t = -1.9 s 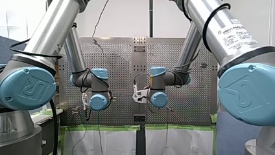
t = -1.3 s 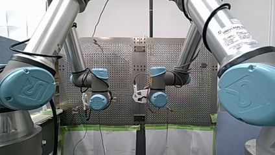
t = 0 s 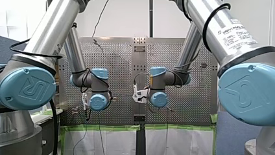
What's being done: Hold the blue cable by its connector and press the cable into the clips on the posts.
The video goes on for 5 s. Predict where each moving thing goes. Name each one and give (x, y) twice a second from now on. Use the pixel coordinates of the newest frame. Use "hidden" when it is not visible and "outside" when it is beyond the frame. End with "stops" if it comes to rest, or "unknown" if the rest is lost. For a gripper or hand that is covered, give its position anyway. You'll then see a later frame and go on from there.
blue cable: (100, 127) (100, 127) (100, 127) (100, 127) (100, 127) (100, 128) (99, 129) (98, 129) (99, 130) (104, 122) (102, 113)
robot's left gripper: (108, 94) (108, 94) (108, 94) (108, 94) (108, 94) (109, 98) (109, 99) (109, 99) (110, 100) (113, 92) (107, 81)
robot's right gripper: (147, 92) (147, 92) (147, 92) (147, 92) (147, 92) (146, 93) (145, 102) (145, 102) (144, 102) (139, 86) (135, 65)

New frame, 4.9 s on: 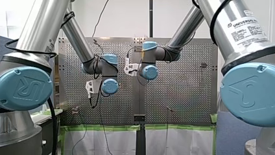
blue cable: (102, 114) (101, 107) (96, 103) (93, 100) (93, 96) (93, 92) (91, 91) stops
robot's left gripper: (108, 83) (106, 68) (100, 60) (95, 54) (94, 48) (91, 46) (88, 43) (84, 41) (84, 42) (85, 42) (86, 46)
robot's right gripper: (136, 68) (134, 65) (132, 65) (128, 58) (126, 50) (124, 40) (121, 39) (122, 40) (124, 40) (126, 41) (130, 41)

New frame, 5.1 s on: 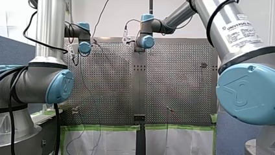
blue cable: (89, 91) (90, 91) (90, 91) (91, 91) (92, 91) (93, 91) (95, 91) stops
robot's left gripper: (86, 46) (87, 46) (86, 48) (86, 48) (86, 50) (86, 51) (88, 48) (89, 39) (91, 38) stops

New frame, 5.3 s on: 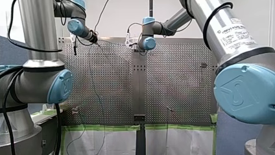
blue cable: (95, 90) (95, 90) (95, 90) (95, 90) (95, 90) (94, 91) (96, 94) (97, 96) (95, 95) (91, 91) (90, 87)
robot's left gripper: (95, 39) (98, 38) (101, 39) (104, 40) (105, 40) (104, 41) (108, 53) (113, 67) (121, 75) (125, 87) (129, 94)
robot's right gripper: (133, 45) (133, 45) (132, 45) (132, 45) (132, 46) (133, 48) (139, 57) (141, 63) (149, 73) (152, 91) (157, 107)

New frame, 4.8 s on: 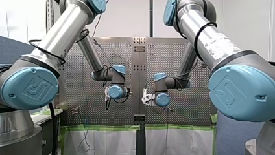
blue cable: (89, 89) (91, 86) (95, 84) (99, 83) (103, 84) (105, 85) (106, 85) (106, 86) (107, 87) stops
robot's left gripper: (127, 92) (135, 94) (142, 99) (150, 108) (154, 118) (156, 130) (162, 130) (165, 122) (166, 113) (163, 110) (164, 110)
robot's right gripper: (155, 100) (162, 116) (172, 132) (179, 134) (184, 118) (186, 117) (186, 114) (189, 112) (192, 110) (194, 108) (196, 108)

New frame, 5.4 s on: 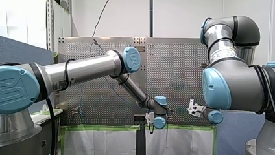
robot's left gripper: (165, 112) (165, 113) (162, 117) (164, 113) (165, 107) (165, 107) (164, 111) (165, 106) (164, 104) (165, 104) (164, 107)
robot's right gripper: (196, 108) (196, 109) (196, 107) (195, 107) (195, 107) (194, 104) (190, 100) (188, 98) (188, 99) (187, 99) (188, 101)

